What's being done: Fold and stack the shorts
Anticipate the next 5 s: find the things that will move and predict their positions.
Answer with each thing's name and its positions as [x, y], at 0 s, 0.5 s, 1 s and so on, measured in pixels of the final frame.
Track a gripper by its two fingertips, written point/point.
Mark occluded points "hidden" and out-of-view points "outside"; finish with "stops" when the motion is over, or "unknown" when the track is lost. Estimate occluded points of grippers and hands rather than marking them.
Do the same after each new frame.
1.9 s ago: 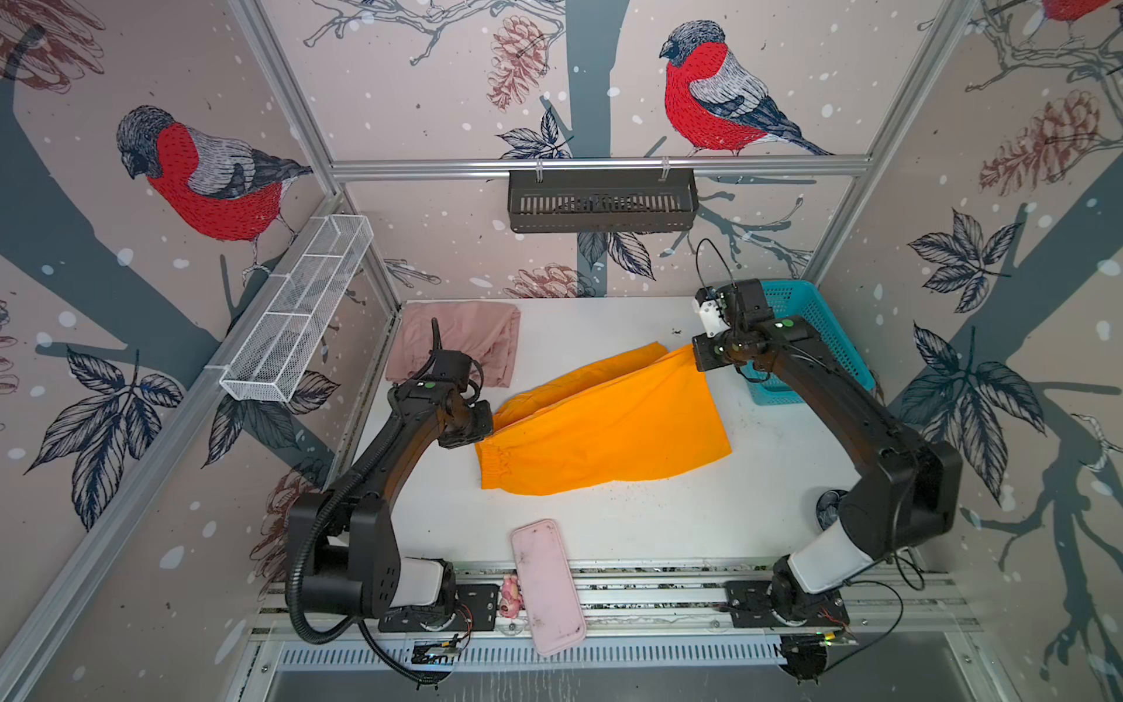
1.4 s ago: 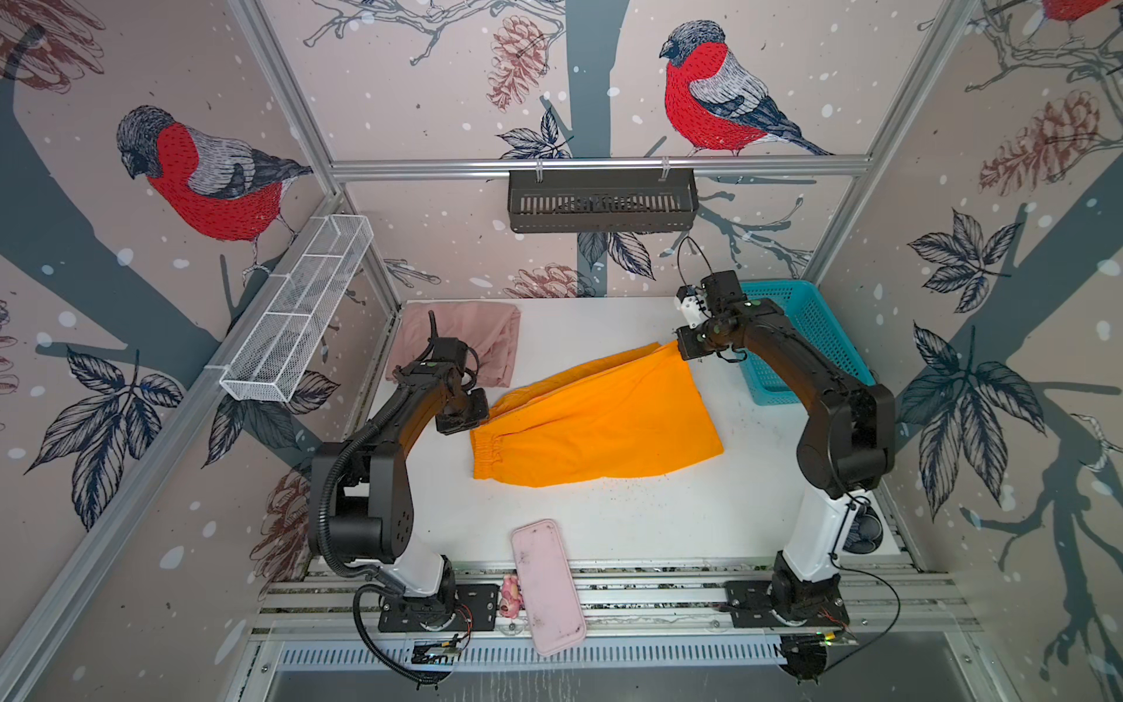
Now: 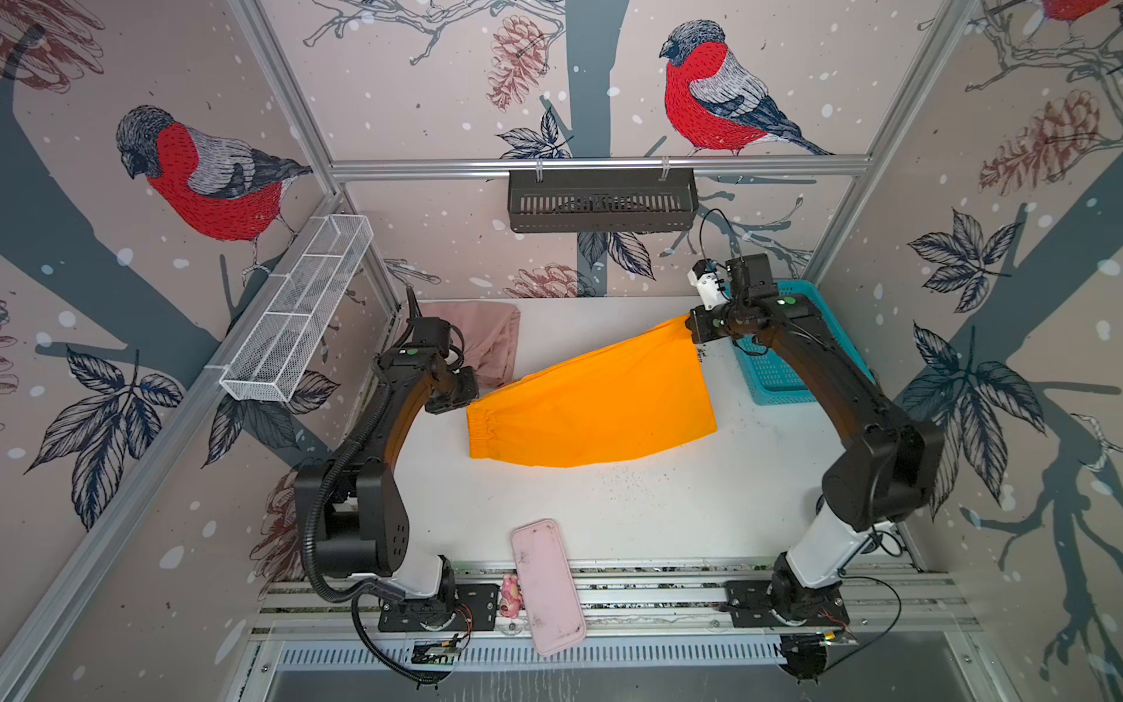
robot's left gripper: [466, 399]/[468, 399] [469, 398]/[471, 397] [432, 374]/[473, 362] [500, 388]/[533, 378] [491, 394]/[524, 385] [504, 368]/[536, 364] [487, 401]/[520, 391] [496, 410]/[528, 401] [520, 365]/[553, 361] [475, 388]/[514, 378] [484, 403]/[520, 393]
robot's right gripper: [690, 324]/[690, 324] [669, 322]/[670, 322] [662, 326]/[681, 323] [673, 394]/[687, 395] [689, 426]/[700, 429] [672, 375]/[688, 377] [644, 334]/[654, 335] [656, 343]/[664, 346] [673, 326]/[686, 328] [636, 409]/[650, 407] [660, 419]/[674, 419]

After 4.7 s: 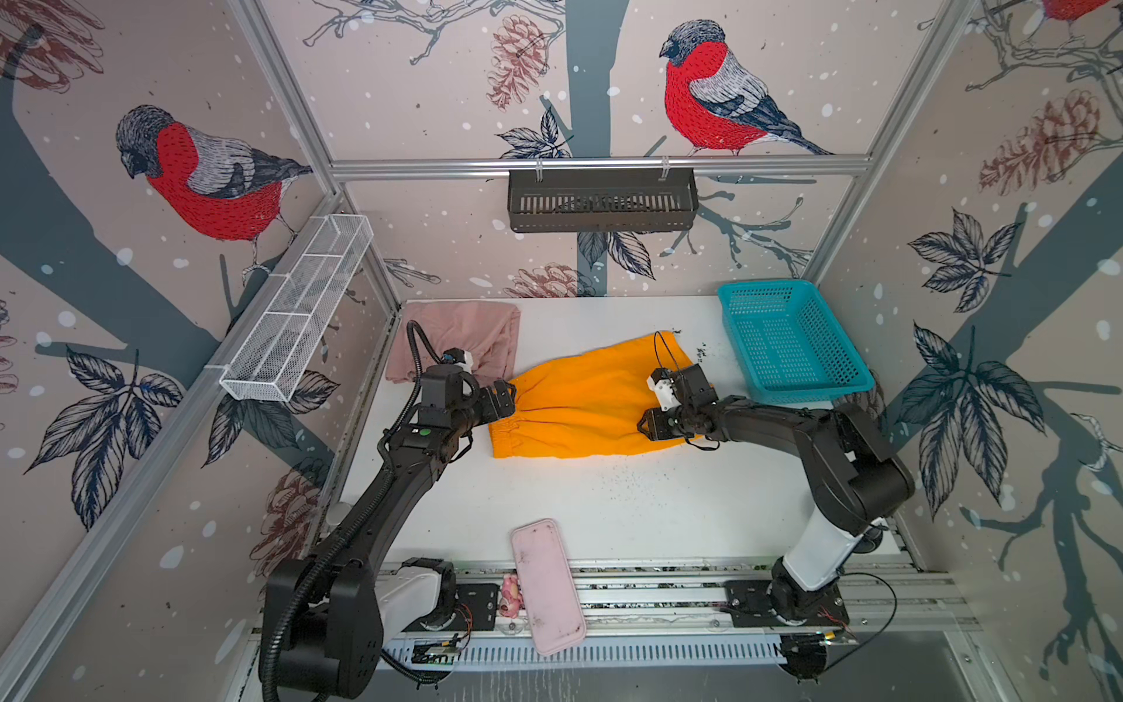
orange shorts: [607, 400] [630, 400] [642, 397] [642, 397] [642, 397] [642, 397] [642, 397] [639, 398] [635, 398] [623, 395] [597, 391]
robot's left gripper: [476, 399]/[514, 388] [485, 395]/[521, 385] [439, 391]/[480, 375] [442, 411]/[478, 391] [445, 416]/[480, 395] [453, 427]/[487, 405] [487, 447]/[511, 424] [514, 440]/[534, 419] [530, 426]/[539, 418] [519, 401]/[522, 400] [502, 368]/[505, 367]
robot's right gripper: [640, 425]/[654, 423] [662, 408]/[678, 408] [570, 443]/[587, 413] [552, 479]/[560, 443] [548, 480]/[552, 446] [546, 458]/[547, 456] [545, 454]/[546, 454] [541, 454]/[541, 453] [532, 449]/[532, 448] [527, 456]/[540, 428] [584, 429]/[584, 429]

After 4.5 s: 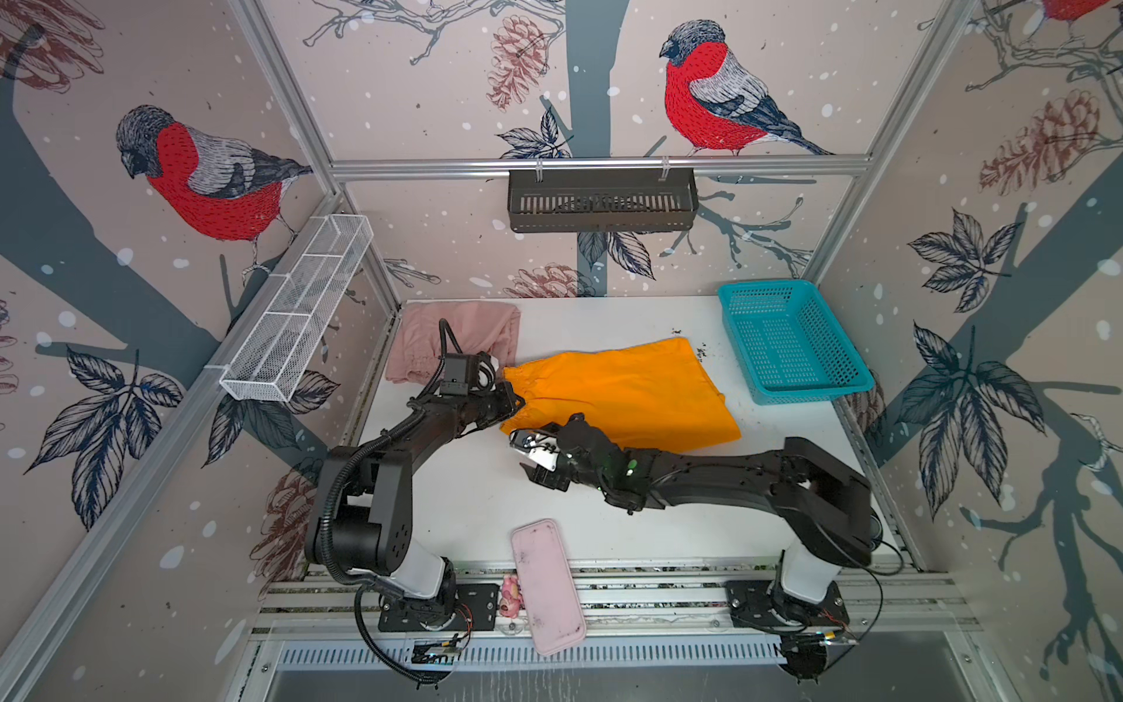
orange shorts: [623, 395] [597, 391] [570, 388] [558, 388] [556, 392] [553, 395] [547, 390] [542, 390] [548, 393] [559, 399] [576, 405]
robot's left gripper: [521, 403]/[524, 402] [503, 370]/[506, 369] [488, 363]/[491, 363] [478, 345]/[481, 344] [480, 355]/[483, 354] [478, 354]/[481, 353] [477, 351]/[480, 350] [473, 345]/[477, 345] [480, 339]/[483, 339] [518, 340]/[522, 340] [532, 346]/[536, 346]
robot's right gripper: [523, 461]/[535, 432] [586, 426]/[586, 426] [537, 454]/[537, 454] [569, 425]/[569, 425] [543, 356]/[543, 356] [526, 353]/[527, 352] [536, 411]/[537, 410] [513, 446]/[513, 446] [547, 428]/[551, 423] [616, 469]/[616, 469] [610, 455]/[612, 454]

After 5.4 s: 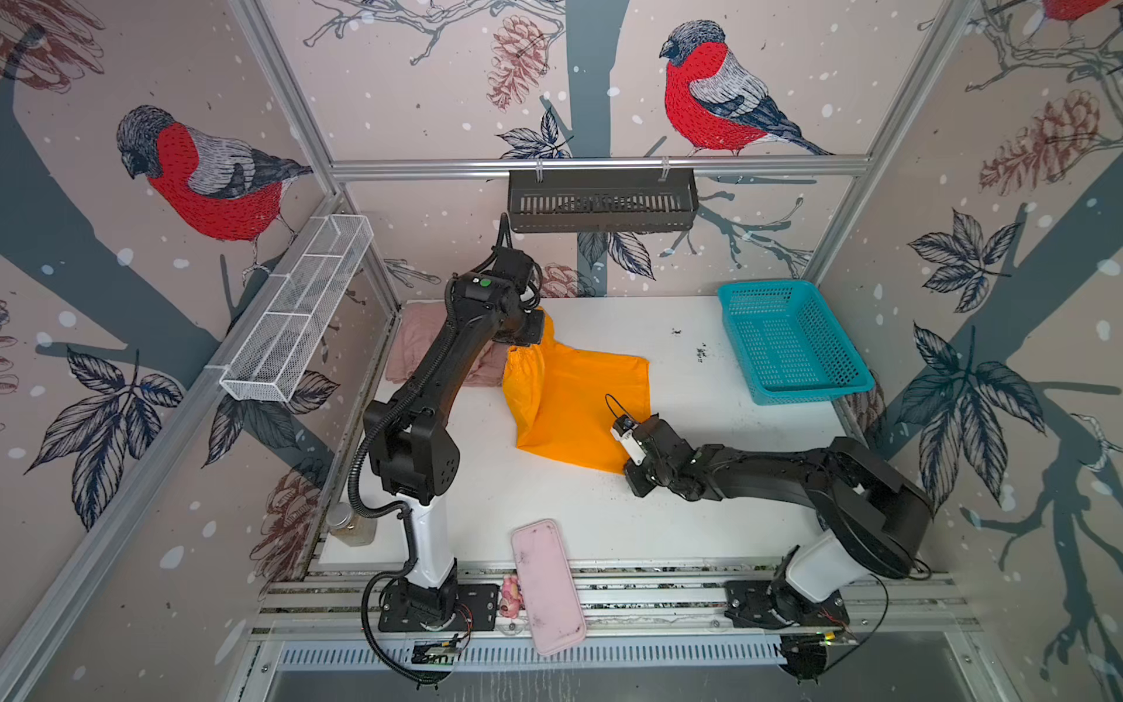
orange shorts: [576, 400] [582, 404] [584, 411] [588, 417] [590, 416] [592, 414] [592, 414] [593, 414] [595, 416] [598, 415] [632, 405]
robot's left gripper: [527, 338]/[531, 338] [573, 361]/[577, 362] [595, 381]/[598, 382] [604, 384]/[643, 388] [536, 366]/[576, 367] [560, 430]/[578, 432] [553, 417]/[584, 423] [502, 396]/[544, 393] [462, 357]/[505, 348] [457, 365]/[500, 357] [454, 355]/[495, 348]
robot's right gripper: [624, 465]/[624, 465] [616, 466]/[616, 466] [611, 470]/[611, 470] [614, 481]/[622, 475] [632, 419]/[641, 414] [639, 446]/[641, 445] [639, 404]/[646, 401] [643, 406]/[648, 404] [617, 368]/[640, 354] [604, 376]/[624, 359] [660, 381]/[686, 377]

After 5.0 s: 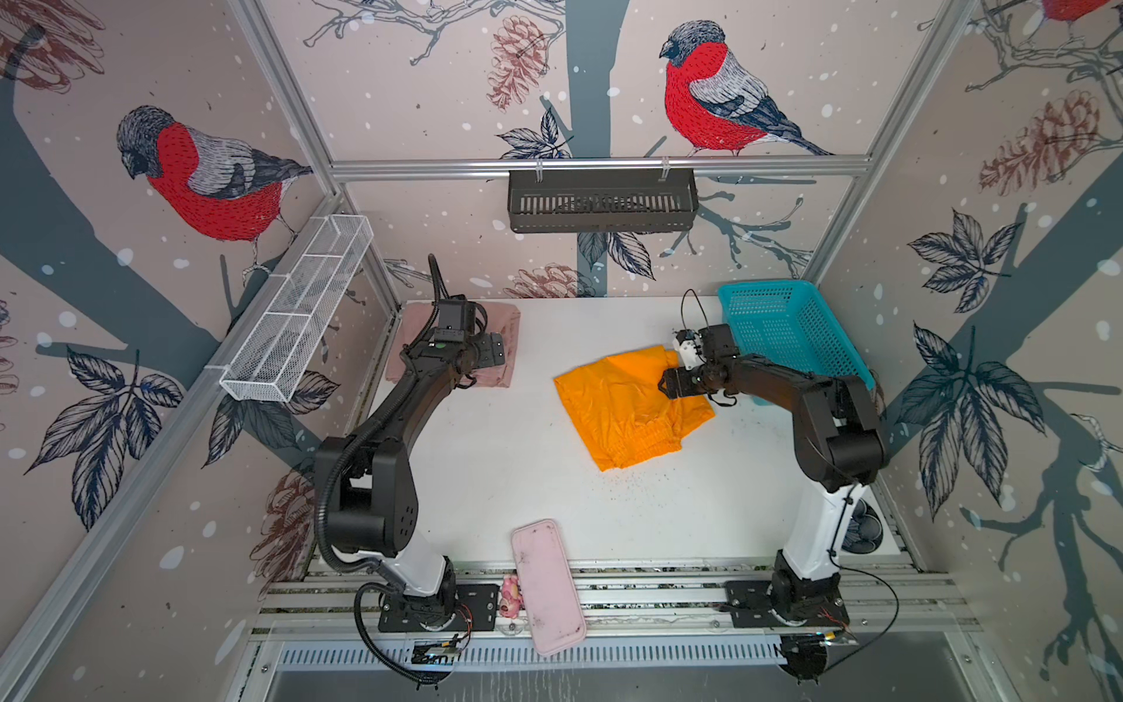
orange shorts: [632, 405] [632, 405] [632, 405] [632, 405] [634, 408] [638, 415] [642, 417] [644, 418] [645, 418] [641, 413] [581, 385]
folded pink shorts: [454, 342] [456, 344] [462, 352] [489, 371] [497, 388] stops
robot's left gripper: [454, 353]/[495, 347] [453, 339]/[490, 337] [473, 370]/[507, 364] [499, 391]/[531, 384] [508, 411]/[541, 400] [521, 389]/[555, 378] [560, 406]/[593, 397] [574, 416]/[603, 409] [593, 410]/[599, 408] [597, 397]/[598, 397] [542, 356]/[543, 356]
robot's right gripper: [661, 383]/[688, 380] [678, 388]/[707, 388] [668, 380]/[699, 377] [666, 383]/[693, 381] [669, 387]/[688, 388] [681, 401]/[693, 403] [686, 409]/[691, 410] [689, 412]/[692, 413] [690, 413]/[692, 413] [685, 411]/[686, 411] [630, 389]/[631, 389]

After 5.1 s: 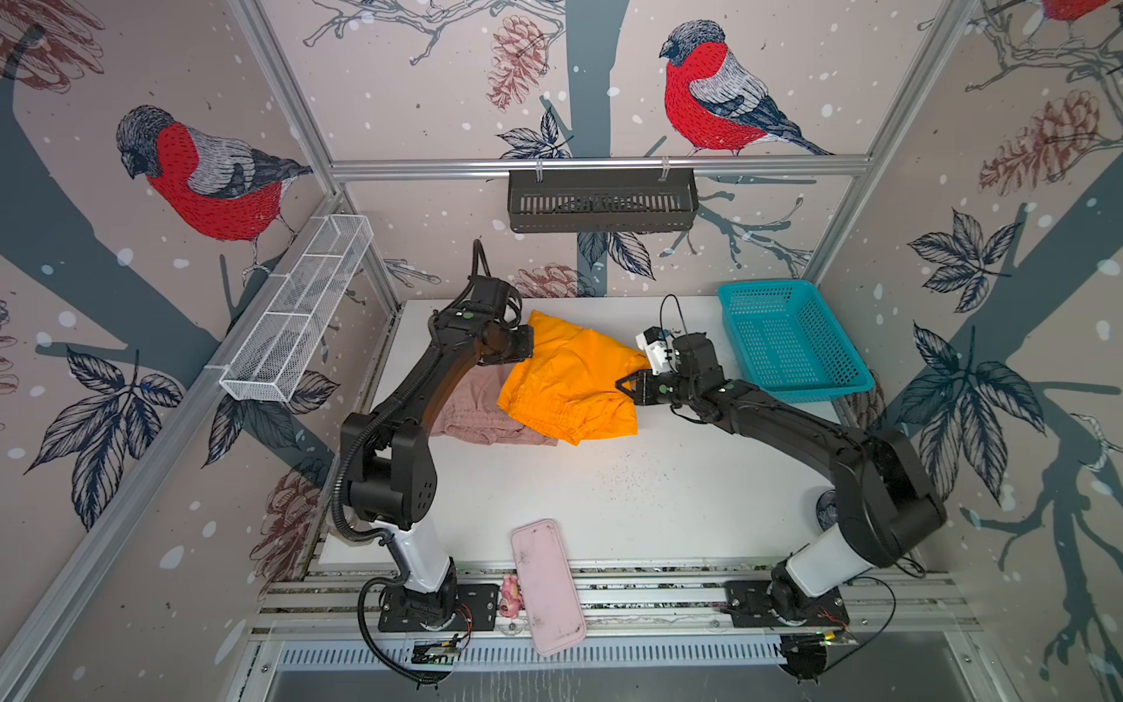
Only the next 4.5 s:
orange shorts: [572, 381] [521, 382] [500, 385] [498, 389] [500, 390] [494, 387] [461, 360] [444, 343] stops
folded pink shorts: [497, 391] [495, 391] [495, 392] [495, 393] [495, 393] [490, 393] [459, 366] [442, 348] stops
robot's left gripper: [528, 351]/[530, 351] [447, 362]/[448, 362] [441, 369]/[443, 369] [413, 350]/[455, 341] [486, 391]/[528, 387] [489, 409]/[529, 404] [455, 376]/[492, 372] [440, 350]/[476, 352] [429, 362]/[472, 357] [422, 415]/[465, 404]
robot's right gripper: [618, 384]/[619, 384] [551, 370]/[552, 370] [545, 382]/[545, 382] [544, 376]/[569, 369] [593, 396]/[622, 384] [612, 411]/[643, 401] [612, 409]/[642, 399] [616, 400]/[648, 392] [674, 377]/[714, 372] [737, 392]/[781, 397]

